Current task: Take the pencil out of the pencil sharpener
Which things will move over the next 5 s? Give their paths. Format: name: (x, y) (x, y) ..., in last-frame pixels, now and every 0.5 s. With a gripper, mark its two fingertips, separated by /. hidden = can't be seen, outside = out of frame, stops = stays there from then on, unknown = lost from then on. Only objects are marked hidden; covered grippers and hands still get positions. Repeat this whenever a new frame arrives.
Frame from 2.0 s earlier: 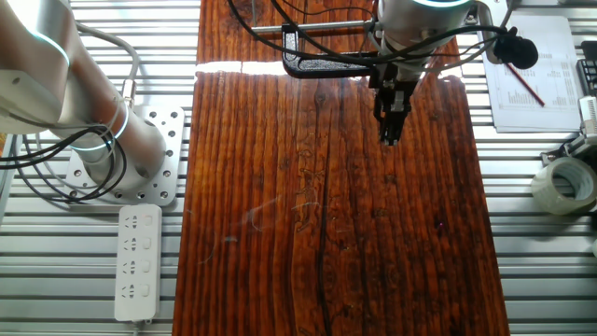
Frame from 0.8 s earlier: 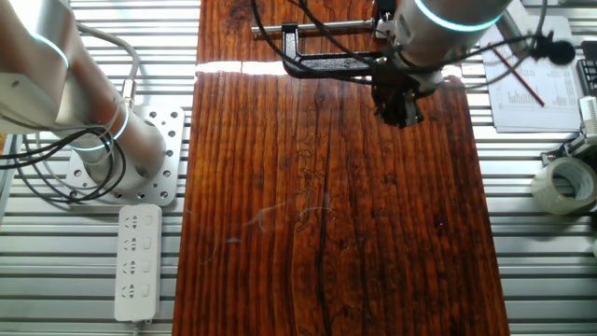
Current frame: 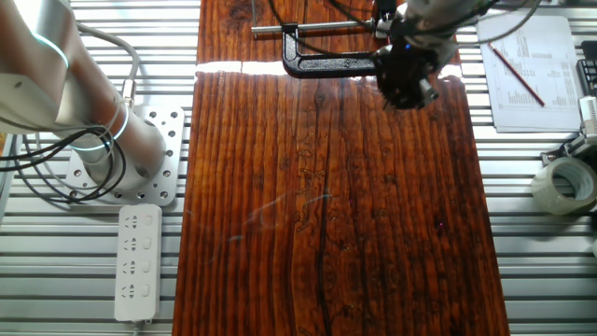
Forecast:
gripper: (389, 107)/(389, 107) (401, 101)/(401, 101) (413, 89)/(413, 89) (416, 77)/(416, 77) (417, 79)/(417, 79) (417, 79)/(417, 79) (417, 80)/(417, 80) (417, 80)/(417, 80) (426, 63)/(426, 63) (426, 63)/(426, 63) (417, 60)/(421, 60)

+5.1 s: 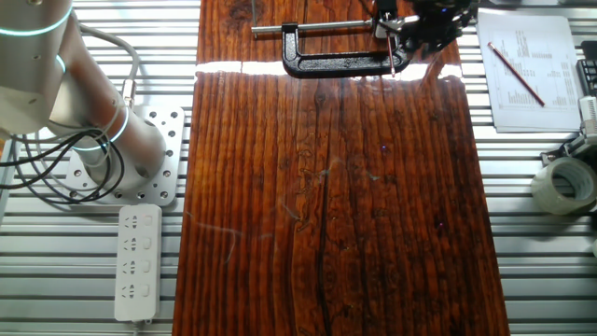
gripper: (412, 61)/(418, 61) (403, 63)/(412, 63) (403, 63)/(412, 64) (404, 62)/(413, 63) (400, 55)/(409, 56) (389, 53)/(398, 53) (386, 50)/(395, 51) (387, 56)/(396, 56) stops

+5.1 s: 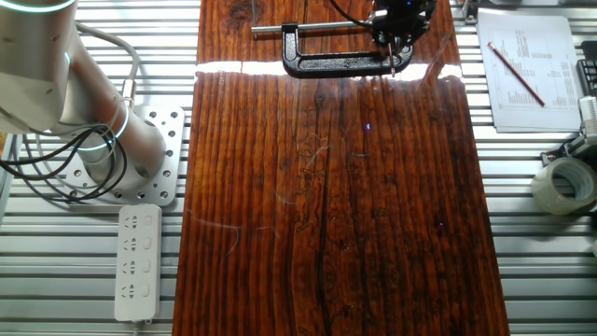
gripper: (385, 56)/(394, 56) (384, 58)/(393, 58) (384, 58)/(392, 58) (387, 58)/(389, 58) (387, 58)/(389, 58) (387, 58)/(390, 58) (388, 59)/(391, 59) (389, 61)/(392, 60) (390, 64)/(392, 63) (391, 67)/(393, 67) (391, 69)/(394, 69)

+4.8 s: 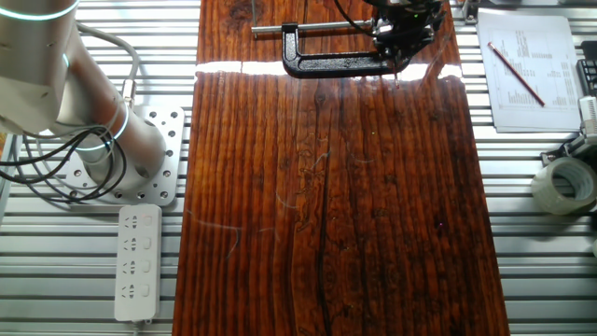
red pencil with eraser: (393, 57) (393, 59) (394, 62) (394, 66) (394, 70) (393, 79) (393, 88) (392, 97) (391, 103) stops
gripper: (391, 68)/(394, 68) (392, 72)/(394, 71) (392, 75)/(395, 75) (394, 79)/(397, 79) (394, 85)/(397, 84) (393, 93)/(396, 93) (392, 104)/(394, 104) (392, 113)/(395, 113) (390, 120)/(393, 119) (389, 121)/(392, 121) (388, 124)/(390, 124)

